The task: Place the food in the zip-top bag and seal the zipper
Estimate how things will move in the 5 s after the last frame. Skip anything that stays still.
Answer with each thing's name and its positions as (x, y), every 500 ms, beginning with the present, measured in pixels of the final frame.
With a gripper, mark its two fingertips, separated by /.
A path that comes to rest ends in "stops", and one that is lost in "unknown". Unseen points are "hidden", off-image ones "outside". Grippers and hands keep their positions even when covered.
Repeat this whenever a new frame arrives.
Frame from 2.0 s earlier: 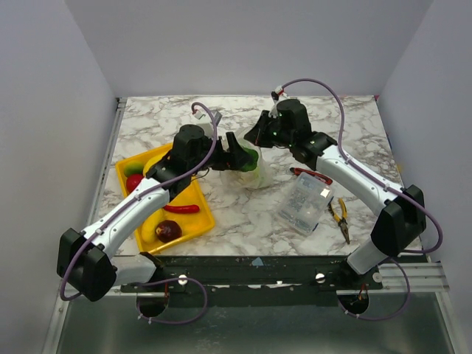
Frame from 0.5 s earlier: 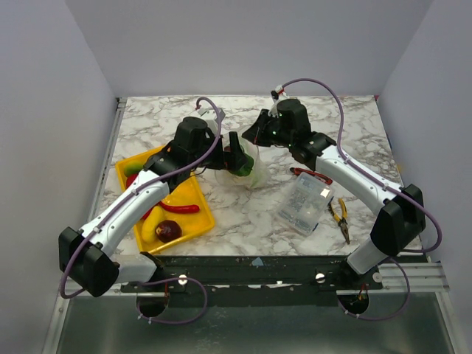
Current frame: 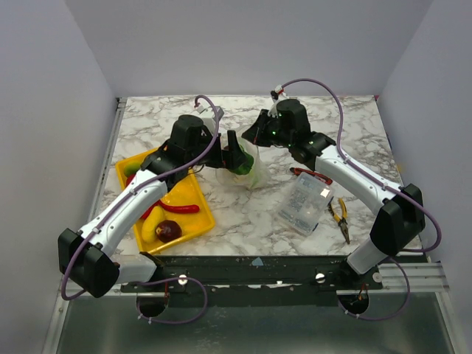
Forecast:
green bell pepper: (242, 163) (240, 165) (234, 175) stops
dark red apple: (168, 231) (168, 231) (168, 231) (168, 231) (168, 231) (171, 231) (173, 230) (178, 227) (179, 220) (207, 184) (230, 170)
robot's left gripper: (225, 155)/(247, 158) (225, 155)/(245, 161) (222, 156)/(246, 165) (194, 158)/(221, 165) (169, 204)/(195, 196) (155, 230)/(175, 212) (155, 232)/(176, 214) (166, 232)/(186, 215) (169, 225)/(185, 212) (193, 182)/(209, 177) (223, 161)/(237, 161)

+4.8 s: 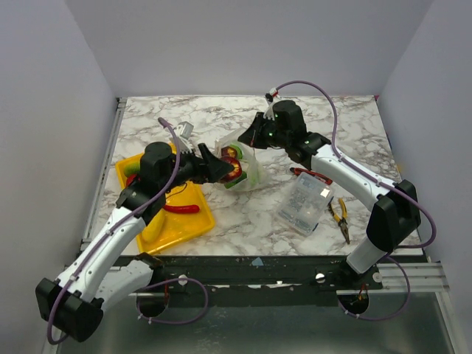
clear polka-dot zip-top bag: (240, 162) (240, 163) (240, 164) (240, 165) (239, 163) (243, 161) (250, 162) stops
green bell pepper: (235, 177) (235, 178) (236, 179) (237, 179) (237, 178) (243, 177) (249, 177) (245, 173) stops
dark red apple: (229, 169) (231, 171) (233, 172) (233, 173) (237, 169) (250, 158) (255, 152) stops
white cauliflower with green leaves: (249, 173) (250, 174) (251, 174) (251, 175) (246, 179) (250, 182) (260, 180) (257, 179) stops
robot's left gripper: (218, 165)/(232, 166) (224, 157)/(239, 158) (217, 150)/(237, 151) (204, 165)/(222, 165) (222, 183)/(222, 183) (231, 163)/(231, 163) (235, 158)/(235, 158) (234, 172)/(234, 172) (215, 164)/(228, 161) (160, 195)/(182, 183) (145, 214)/(168, 201)
robot's right gripper: (239, 138)/(239, 138) (238, 139)/(238, 139) (238, 139)/(238, 139) (238, 139)/(238, 139) (241, 138)/(241, 138) (259, 126)/(259, 126) (265, 123)/(265, 123) (264, 134)/(264, 134) stops

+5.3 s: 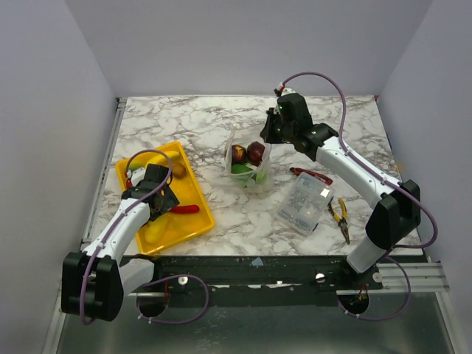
clear polka-dot zip-top bag: (248, 161) (248, 161) (248, 161) (248, 162) (248, 162) (248, 162) (248, 162) (248, 162) (247, 162) (244, 163) (238, 177)
green bell pepper: (242, 173) (242, 173) (241, 173) (241, 174) (241, 175) (240, 175) (240, 175) (240, 175) (240, 176) (242, 176) (234, 181)
dark red apple: (256, 153) (255, 153) (255, 153) (254, 154) (254, 154) (254, 154) (254, 154) (254, 154) (252, 155) (252, 160) (244, 175)
yellow mango: (156, 226) (163, 218) (168, 207) (188, 187) (233, 166) (243, 154) (245, 156) (240, 156) (238, 156) (240, 153) (237, 158)
white cauliflower with green leaves: (255, 178) (255, 178) (255, 178) (255, 179) (254, 179) (254, 179) (254, 179) (254, 179) (254, 180) (250, 185) (237, 199)
robot's left gripper: (147, 220)/(169, 206) (158, 225)/(178, 211) (165, 222)/(174, 215) (185, 176)/(195, 173) (235, 152)/(243, 156) (244, 147)/(253, 149) (242, 145)/(258, 147) (228, 144)/(247, 149) (224, 174)/(231, 175) (231, 160)/(231, 160) (230, 166)/(230, 166)
robot's right gripper: (262, 133)/(262, 133) (260, 134)/(260, 134) (260, 134)/(260, 134) (259, 135)/(259, 135) (257, 136)/(257, 136) (257, 136)/(257, 136) (257, 136)/(257, 136) (257, 136)/(257, 136) (257, 137)/(257, 137) (260, 140)/(260, 140) (247, 164)/(247, 164)

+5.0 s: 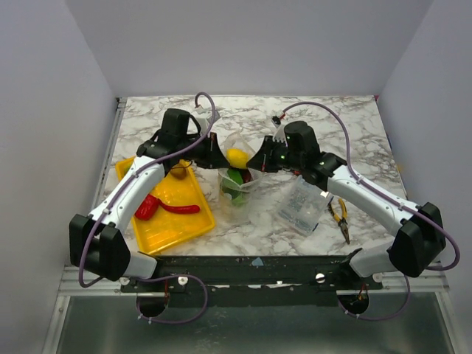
green bell pepper: (234, 181) (237, 186) (236, 184) (236, 184) (235, 184) (231, 184) (234, 185) (234, 188) (230, 189) (230, 190) (227, 193)
yellow mango: (237, 158) (240, 163) (242, 164) (243, 163) (241, 163) (241, 161) (240, 161) (237, 168) (234, 170) (234, 172) (234, 176)
red-yellow peach: hidden hidden hidden hidden hidden (235, 160) hidden (229, 165) (225, 167) (225, 167) hidden
white cauliflower with green leaves: (237, 199) (244, 200) (243, 198) (243, 198) (244, 196) (243, 193) (245, 191) hidden hidden hidden hidden
robot's left gripper: (230, 164)/(230, 164) (232, 174)/(232, 174) (230, 175)/(230, 175) (231, 175)/(231, 175) (231, 175)/(231, 175) (228, 172)/(233, 173) (230, 167)/(238, 168) (201, 141)/(219, 140) (213, 156)/(224, 141) (220, 148)/(220, 148) (213, 149)/(214, 149)
robot's right gripper: (247, 164)/(247, 164) (246, 160)/(247, 160) (249, 155)/(256, 153) (244, 149)/(251, 145) (237, 145)/(244, 139) (241, 138)/(241, 138) (238, 143)/(238, 143) (233, 150)/(233, 150) (228, 153)/(228, 153) (223, 159)/(226, 156) (207, 165)/(225, 147)

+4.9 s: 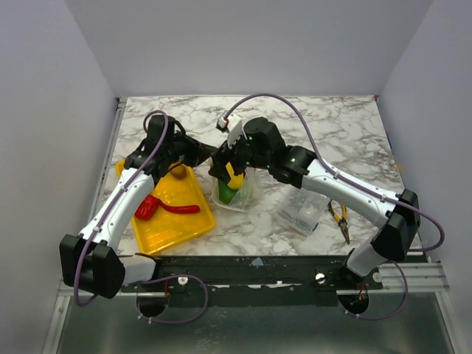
clear polka-dot zip-top bag: (235, 184) (233, 185) (232, 183) (235, 173) (239, 166) (238, 172) (237, 176) stops
green bell pepper: (227, 192) (230, 193) (236, 189) (244, 181) (251, 173) (253, 177) (254, 179) (253, 180) stops
dark red apple: hidden hidden hidden (231, 171) (233, 169) (235, 176) (236, 180) stops
yellow mango: (234, 176) (234, 178) hidden (244, 159) (244, 157) (243, 162) (243, 164) stops
red-yellow peach: hidden hidden hidden (218, 170) (222, 170) (223, 179) (224, 184) stops
robot's left gripper: (215, 150)/(215, 149) (213, 153)/(213, 152) (211, 152)/(211, 151) (195, 156)/(203, 139) (211, 148)/(216, 152) (216, 152)/(220, 158) (226, 157)/(227, 159) stops
robot's right gripper: (210, 171)/(224, 154) (207, 168)/(227, 149) (218, 159)/(223, 155) (225, 151)/(225, 151) (228, 148)/(228, 148) (227, 159)/(227, 159) (227, 161)/(227, 161) (228, 163)/(228, 163) (230, 155)/(235, 146) (218, 159)/(223, 144) (218, 148)/(222, 139)

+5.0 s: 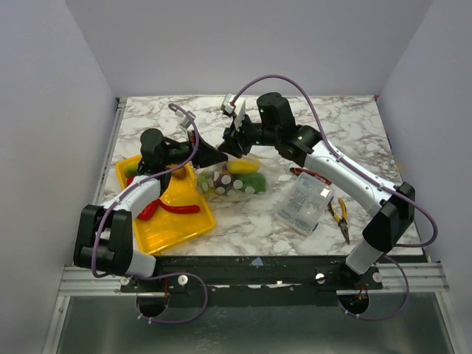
clear polka-dot zip-top bag: (235, 176) (235, 176) (235, 177) (225, 175) (222, 173) (224, 175) (225, 174) (224, 168) (225, 157) (224, 145) (224, 145)
green bell pepper: (252, 183) (252, 183) (250, 186) (243, 182) (236, 183) (236, 184) (237, 182) (236, 175) (238, 156) (240, 138) (240, 138)
dark red apple: (234, 181) (234, 181) (232, 182) (224, 178) (218, 176) (218, 177) (219, 176) (218, 171) (219, 156) (220, 136) (220, 136)
yellow mango: (243, 167) (243, 167) (243, 169) (234, 165) (230, 165) (231, 166) (231, 164) (229, 157) (229, 145) hidden hidden
red-yellow peach: (223, 184) (223, 184) (220, 184) (214, 180) (208, 174) (209, 177) (210, 176) (209, 172) (211, 158) (215, 137) (215, 137)
white cauliflower with green leaves: hidden hidden hidden hidden hidden hidden hidden hidden (234, 174) (238, 159) (238, 159)
robot's left gripper: (228, 156)/(228, 156) (228, 156)/(228, 156) (227, 156)/(227, 156) (221, 151)/(221, 151) (210, 147)/(210, 147) (205, 148)/(205, 148) (203, 149)/(203, 149) (201, 145)/(201, 145) (199, 135)/(199, 135) (190, 130)/(197, 121) (185, 118)/(201, 121)
robot's right gripper: (218, 148)/(222, 139) (219, 145)/(219, 145) (218, 148)/(218, 148) (226, 151)/(226, 151) (240, 162)/(240, 162) (256, 172)/(256, 172) (267, 172)/(267, 172) (266, 175)/(276, 168) (271, 169)/(284, 162) (275, 166)/(289, 160) (291, 138)/(319, 133)

